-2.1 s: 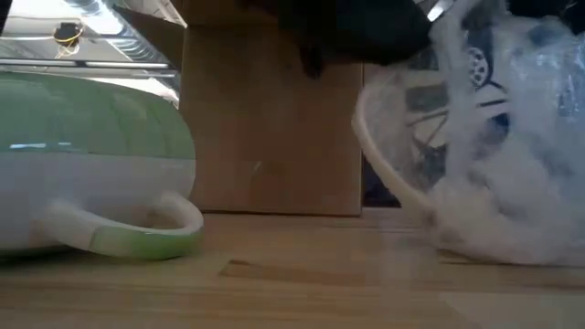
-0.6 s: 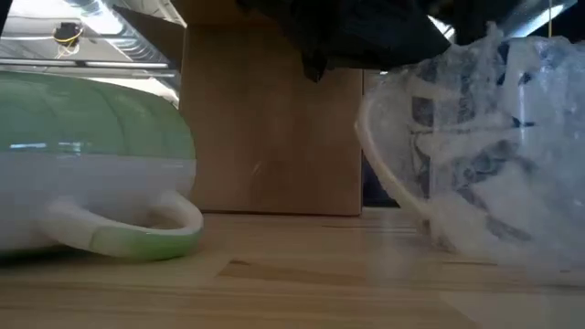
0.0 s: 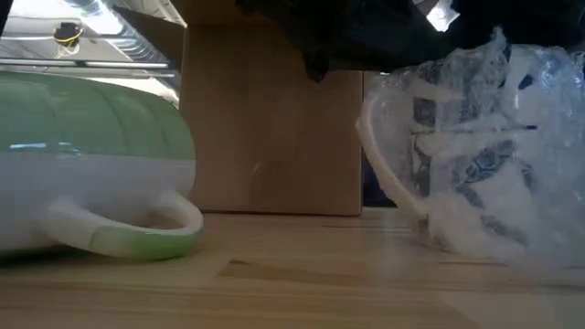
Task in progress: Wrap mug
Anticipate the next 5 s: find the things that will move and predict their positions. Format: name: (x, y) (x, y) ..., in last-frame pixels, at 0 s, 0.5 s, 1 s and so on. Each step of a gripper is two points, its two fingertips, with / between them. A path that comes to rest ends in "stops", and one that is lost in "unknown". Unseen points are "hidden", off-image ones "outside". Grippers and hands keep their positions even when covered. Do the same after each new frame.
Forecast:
right gripper: (466, 59)/(521, 64) (461, 54)/(509, 57) (461, 48)/(502, 48) (461, 44)/(481, 36) (467, 62)/(501, 57) (456, 61)/(489, 54) (448, 59)/(475, 50) outside outside (480, 55)/(512, 53) outside

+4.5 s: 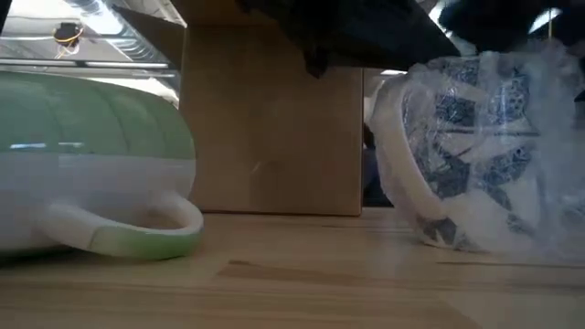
left gripper: (483, 78)/(468, 94) outside outside outside (214, 14)/(224, 9) (210, 32)/(224, 23) (208, 32)/(222, 23) (202, 33)/(215, 24) (174, 38)/(181, 27) (123, 49)/(153, 30) (84, 42)/(137, 11)

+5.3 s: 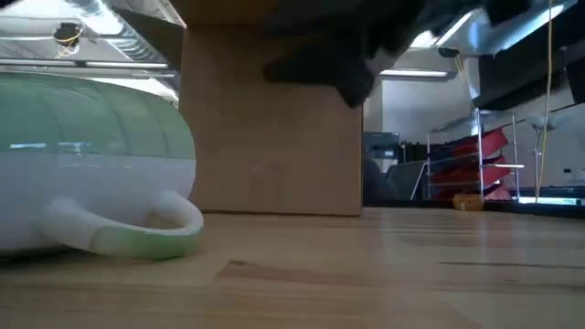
green and white mug: (90, 164) (92, 164) (126, 163) (215, 148) (434, 64) (523, 78) (505, 49) (479, 45) (477, 43) (466, 34) hidden
clear bubble wrap sheet: hidden hidden hidden (59, 172) (59, 172) (78, 164) (250, 141) (245, 137) (238, 137) (211, 133) (112, 91)
left gripper: outside (37, 48)/(26, 29) (44, 45)/(39, 27) (9, 30)/(41, 14) outside (18, 101)/(50, 82) (237, 99)/(252, 74) (196, 74)/(217, 59) (99, 76)/(116, 56) (41, 78)/(55, 55) outside
right gripper: (267, 29)/(265, 73) (191, 91)/(200, 125) (108, 96)/(130, 131) (166, 135)/(187, 148) (442, 68)/(462, 75) (570, 102)/(583, 105) (557, 52)/(573, 57) (515, 39)/(534, 44) (510, 29)/(529, 35) (496, 17)/(515, 22) outside

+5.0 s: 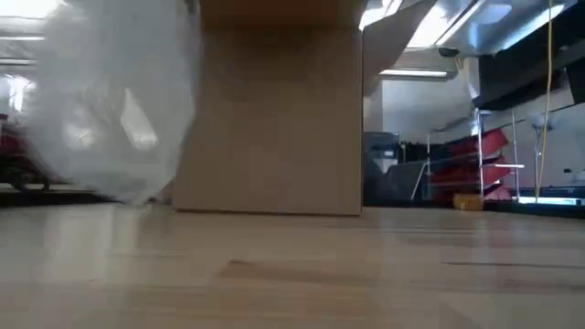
green and white mug: hidden hidden hidden (558, 44) (578, 148) (578, 174) stops
clear bubble wrap sheet: (112, 91) (218, 46) (208, 59) (208, 64) (206, 66) (206, 71) (206, 73) (206, 81) stops

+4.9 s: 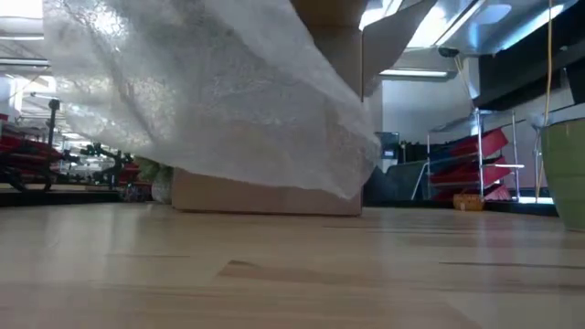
clear bubble wrap sheet: (206, 84) (208, 90) (227, 87) (245, 84) (242, 85) (208, 90) (201, 93) (201, 92) (207, 90) (226, 82) (210, 83)
right gripper: outside outside outside outside outside outside (367, 91)/(416, 151) (310, 40)/(355, 111) (267, 13)/(297, 45) outside outside

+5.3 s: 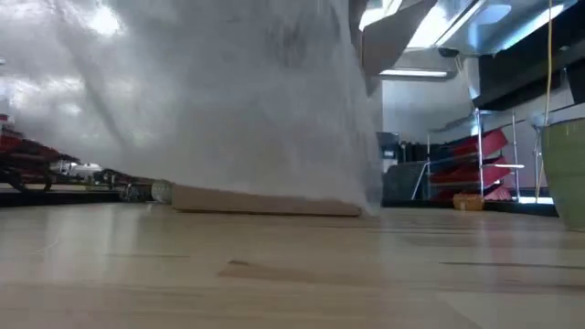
clear bubble wrap sheet: (192, 87) (275, 89) (277, 75) (268, 62) (261, 64) (283, 68) (273, 71) (272, 65) (236, 53) (232, 79) (251, 114)
right gripper: outside outside outside outside outside outside outside (338, 18)/(352, 20) (299, 10)/(308, 11) (302, 22)/(313, 23) (336, 44)/(349, 46)

